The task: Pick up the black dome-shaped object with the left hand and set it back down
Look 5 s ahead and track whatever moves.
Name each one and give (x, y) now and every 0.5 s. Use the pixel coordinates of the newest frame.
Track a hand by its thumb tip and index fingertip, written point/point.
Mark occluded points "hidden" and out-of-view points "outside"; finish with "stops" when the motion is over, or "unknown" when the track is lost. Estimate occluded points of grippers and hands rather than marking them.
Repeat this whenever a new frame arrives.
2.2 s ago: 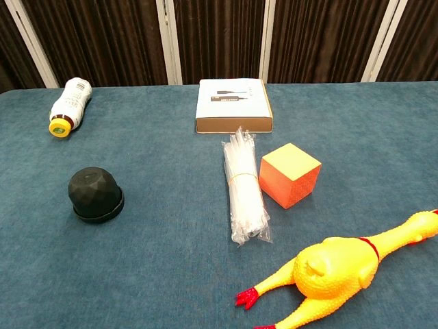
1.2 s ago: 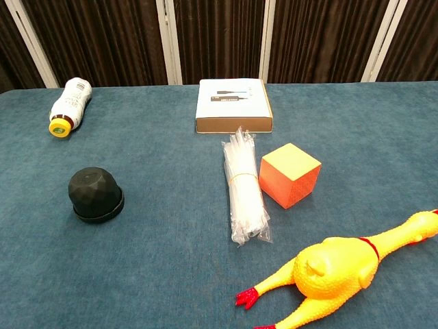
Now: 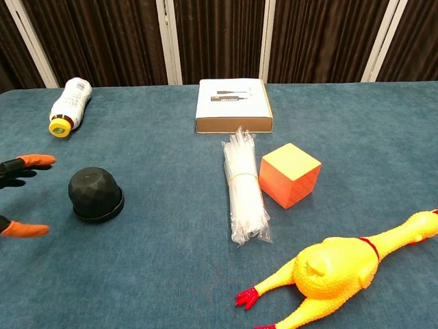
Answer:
black dome-shaped cover: (94, 193) (94, 193) (94, 193) (94, 193) (96, 192) (94, 187) (90, 159) (67, 116) (47, 82) (85, 76) (96, 98)
black round base tray: (99, 203) (99, 203) (99, 203) (99, 203) (100, 202) (98, 197) (95, 170) (73, 129) (54, 96) (92, 94) (102, 116)
left robot hand: (48, 230)/(54, 160) (79, 225)/(82, 157) (90, 227)/(92, 159) (94, 226)/(95, 161) (98, 222)/(99, 160) (97, 215)/(98, 157) (95, 188)/(94, 132) (73, 148)/(68, 89) (53, 117)/(43, 51) (86, 114)/(79, 45) (98, 133)/(88, 69)

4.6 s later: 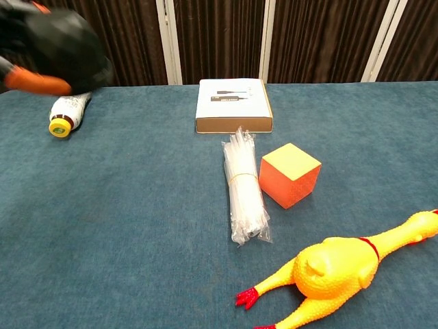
black dome-shaped cover: (66, 49) (103, 110) (8, 10) (42, 1) (23, 70) (20, 67) (15, 39) (86, 93) (70, 159) (72, 189) (77, 192)
black round base tray: (75, 67) (109, 128) (12, 19) (47, 5) (29, 85) (25, 82) (21, 55) (94, 113) (73, 172) (75, 200) (82, 202)
left robot hand: (69, 89)/(58, 16) (105, 144)/(96, 82) outside (29, 10)/(24, 0) (23, 104)/(12, 41) (23, 101)/(9, 38) (18, 73)/(5, 10) (88, 132)/(79, 60) (69, 190)/(70, 132) (73, 216)/(84, 167) (76, 209)/(91, 166)

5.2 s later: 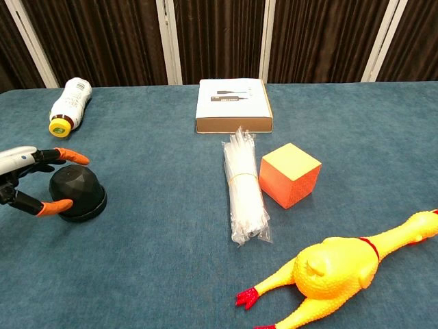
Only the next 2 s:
black dome-shaped cover: (77, 191) (77, 188) (89, 121) (136, 176) (137, 198)
left robot hand: (72, 203)/(88, 162) (73, 199)/(88, 162) (82, 130)/(96, 90) (132, 186)/(146, 150) (129, 205)/(143, 141)

